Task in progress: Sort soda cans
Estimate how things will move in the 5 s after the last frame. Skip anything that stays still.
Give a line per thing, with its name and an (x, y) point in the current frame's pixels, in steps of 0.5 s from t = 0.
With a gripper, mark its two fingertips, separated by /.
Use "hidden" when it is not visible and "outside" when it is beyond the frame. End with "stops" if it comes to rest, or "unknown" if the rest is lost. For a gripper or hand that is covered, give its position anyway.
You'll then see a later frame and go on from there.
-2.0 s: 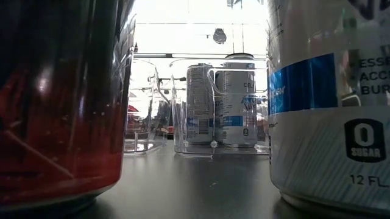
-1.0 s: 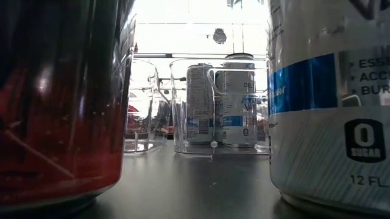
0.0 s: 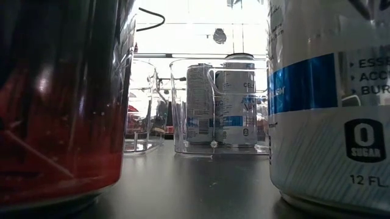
left gripper: outside outside outside outside (143, 47)/(112, 48) (146, 35)/(110, 33) outside outside outside outside outside

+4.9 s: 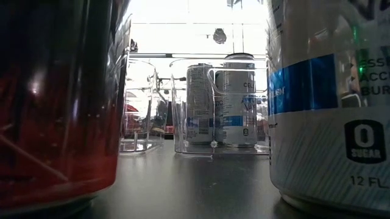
red and black soda can: (48, 93) (66, 61) (89, 45) (112, 32) (136, 20) (137, 63) (136, 101) (138, 112) stops
left gripper: outside outside outside outside outside (136, 63)/(140, 69) (138, 82)/(141, 86) (140, 94)/(142, 97) (140, 94)/(142, 97) (141, 95)/(142, 98) (141, 98)/(144, 100)

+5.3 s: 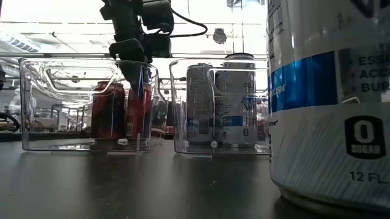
left gripper: (140, 100)/(146, 101) (147, 69)/(138, 68) (147, 51)/(135, 54) (143, 42)/(134, 52) (139, 32)/(134, 50) (126, 48)/(121, 57) (110, 70)/(107, 65) (104, 79)/(101, 68) stops

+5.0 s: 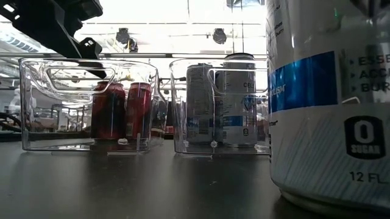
white and blue Celsius can: (338, 88) (335, 80) (276, 35) (221, 18) (204, 47) (197, 80) (199, 97) stops
right gripper: outside outside outside outside outside (184, 47)/(211, 55) (186, 63)/(213, 68) stops

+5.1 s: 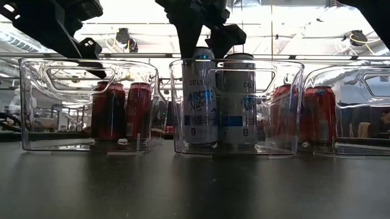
right gripper: (188, 64)/(213, 68) (183, 62)/(218, 67) (190, 11)/(222, 33) outside outside outside outside outside outside outside outside

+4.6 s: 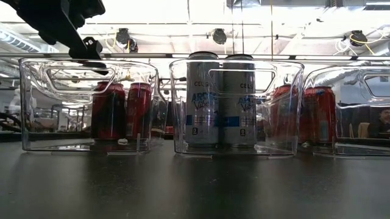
red and black soda can: hidden hidden hidden hidden hidden hidden (334, 15) (251, 13) (249, 55) (242, 73) (229, 87)
right gripper: outside outside outside outside outside outside outside outside (202, 69)/(289, 63) (195, 65)/(283, 64) (180, 58)/(270, 65)

